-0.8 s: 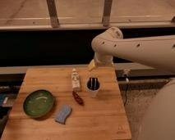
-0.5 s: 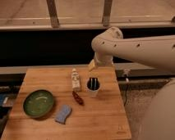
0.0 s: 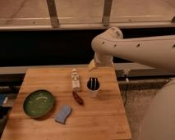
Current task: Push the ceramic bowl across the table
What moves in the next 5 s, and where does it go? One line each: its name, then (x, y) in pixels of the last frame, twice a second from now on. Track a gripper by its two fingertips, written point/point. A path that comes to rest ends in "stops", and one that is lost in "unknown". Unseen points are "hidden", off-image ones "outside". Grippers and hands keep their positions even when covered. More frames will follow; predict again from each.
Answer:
robot's right gripper: (91, 70)/(110, 65) (91, 70)/(110, 65) (91, 70)/(110, 65) (91, 70)/(110, 65) (89, 71)/(108, 66) (76, 81)/(93, 74) (65, 89)/(80, 81) (60, 90)/(74, 82) (59, 94)/(73, 85) (57, 99)/(70, 89) (57, 103)/(70, 91)

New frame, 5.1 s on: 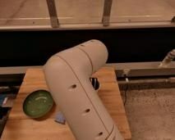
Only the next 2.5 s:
green ceramic bowl: (38, 104) (36, 104) (31, 104) (24, 104) (21, 104) (21, 104)
robot's right gripper: (58, 103)/(70, 91) (55, 103)/(68, 92) (50, 105)/(63, 93) (44, 105)/(56, 93) (41, 106)/(52, 93) (41, 105)/(52, 93)

